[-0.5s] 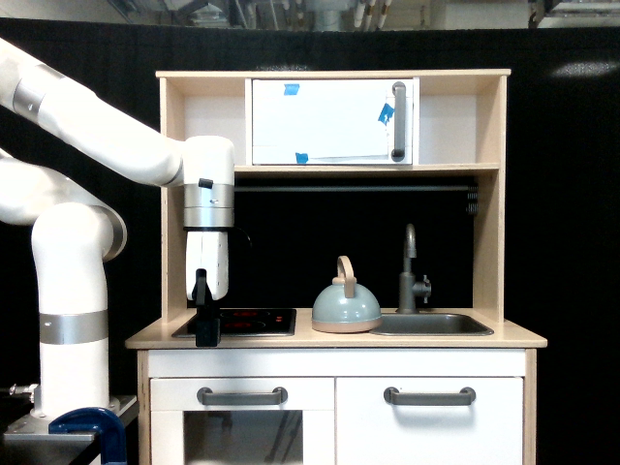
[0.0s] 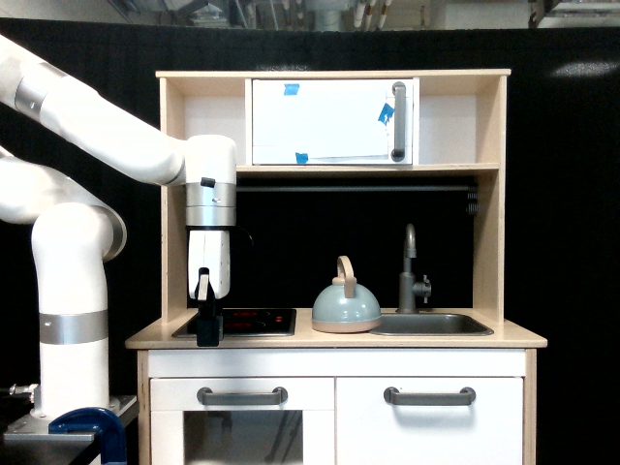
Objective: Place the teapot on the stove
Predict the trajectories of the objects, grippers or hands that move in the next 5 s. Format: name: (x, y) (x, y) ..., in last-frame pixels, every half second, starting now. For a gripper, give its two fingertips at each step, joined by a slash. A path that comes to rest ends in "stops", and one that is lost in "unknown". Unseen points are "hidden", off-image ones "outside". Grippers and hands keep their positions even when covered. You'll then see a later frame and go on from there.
gripper: (214, 332)/(207, 340) (218, 329)/(213, 339) (239, 332)/(256, 340) (278, 313)/(318, 320) (313, 297)/(364, 300) (320, 289)/(372, 292) (320, 285)/(372, 285) (317, 282)/(369, 282) (315, 280)/(367, 281) (319, 273)/(369, 274) (322, 271)/(371, 271)

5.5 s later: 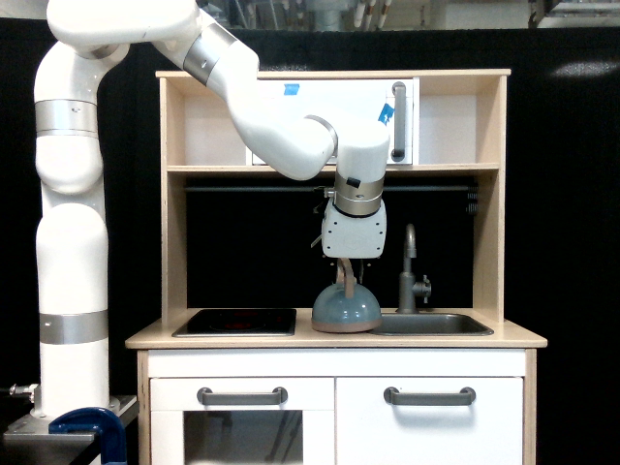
blue teapot: (346, 301) (346, 301) (346, 301) (335, 280) (285, 281) (240, 293) (227, 294) (232, 295) (243, 299) stops
gripper: (325, 272)/(372, 272) (343, 277)/(354, 277) (346, 278)/(346, 278) (330, 261)/(330, 261) (286, 260)/(286, 260) (244, 269)/(244, 269) (228, 273)/(228, 273) (232, 274)/(232, 274) (217, 271)/(253, 272) (213, 269)/(260, 269) (214, 247)/(262, 248)

